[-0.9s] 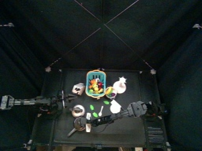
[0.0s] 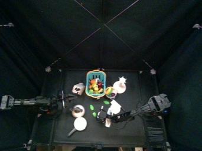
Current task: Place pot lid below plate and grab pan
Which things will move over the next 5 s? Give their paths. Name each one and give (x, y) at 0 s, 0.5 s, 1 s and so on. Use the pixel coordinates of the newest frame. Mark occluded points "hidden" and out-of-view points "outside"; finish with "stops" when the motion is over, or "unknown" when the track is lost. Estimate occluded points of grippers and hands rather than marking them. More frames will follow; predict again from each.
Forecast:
dark pot lid: (102, 117) (111, 121) (116, 123) stops
silver toy kettle: (78, 111) (78, 111) (78, 111) (79, 111) (80, 111) (81, 110) (82, 110) (83, 110) (84, 110) (86, 110) (86, 110)
robot's left gripper: (75, 98) (75, 102) (75, 111) (73, 117) (77, 119) (79, 119) (79, 119) (80, 119) (81, 117) (83, 118) (80, 118)
robot's right gripper: (104, 118) (116, 122) (118, 120) (118, 120) (118, 119) (117, 119) stops

